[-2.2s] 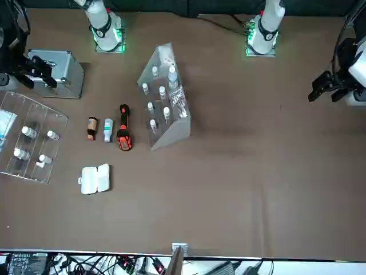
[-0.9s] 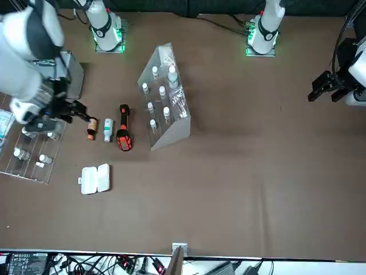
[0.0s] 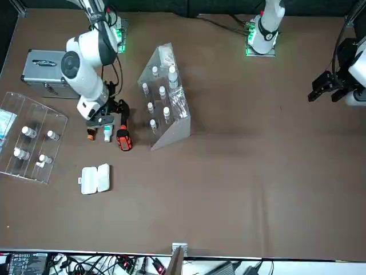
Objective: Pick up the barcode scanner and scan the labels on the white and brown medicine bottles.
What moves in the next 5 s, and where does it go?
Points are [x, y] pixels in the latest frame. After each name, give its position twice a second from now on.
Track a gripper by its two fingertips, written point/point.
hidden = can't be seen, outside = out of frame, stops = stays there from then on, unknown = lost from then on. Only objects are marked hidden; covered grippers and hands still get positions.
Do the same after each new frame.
orange and black barcode scanner: [124, 129] [124, 129] [124, 129] [124, 129] [124, 129] [124, 129] [124, 129] [123, 129] [120, 125] [116, 119] [111, 115]
left gripper: [128, 112]/[114, 113] [130, 115]/[116, 116] [132, 118]/[119, 119] [132, 119]/[119, 119] [132, 119]/[119, 120] [132, 122]/[119, 122] [132, 123]/[119, 123] [128, 123]/[120, 123] [124, 119]/[117, 119] [120, 113]/[112, 113] [115, 109]/[107, 109]

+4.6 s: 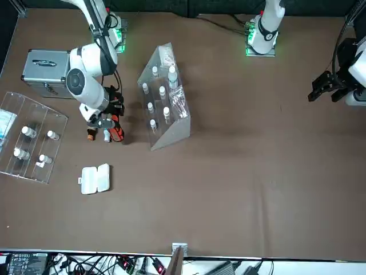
orange and black barcode scanner: [115, 119] [110, 114] [105, 110] [100, 105] [100, 105] [94, 105] [86, 104] [82, 104] [82, 105] [83, 106] [96, 113]
left gripper: [119, 112]/[112, 112] [114, 108]/[106, 108] [109, 104]/[101, 104] [104, 100]/[96, 100] [104, 100]/[96, 100] [98, 99]/[90, 99] [90, 98]/[81, 98] [86, 98]/[77, 98] [87, 99]/[78, 99] [87, 100]/[79, 100] [100, 106]/[91, 106]

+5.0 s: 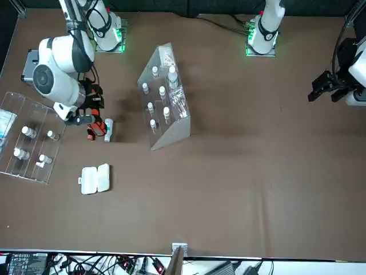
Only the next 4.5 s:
orange and black barcode scanner: [96, 113] [110, 125] [118, 133] [121, 137] [122, 136] [124, 135] stops
left gripper: [100, 106]/[91, 106] [115, 117]/[107, 117] [122, 126]/[115, 126] [125, 129]/[118, 129] [127, 129]/[120, 129] [130, 129]/[121, 129] [129, 128]/[117, 128] [126, 126]/[112, 127] [100, 116]/[82, 118] [69, 104]/[46, 107]

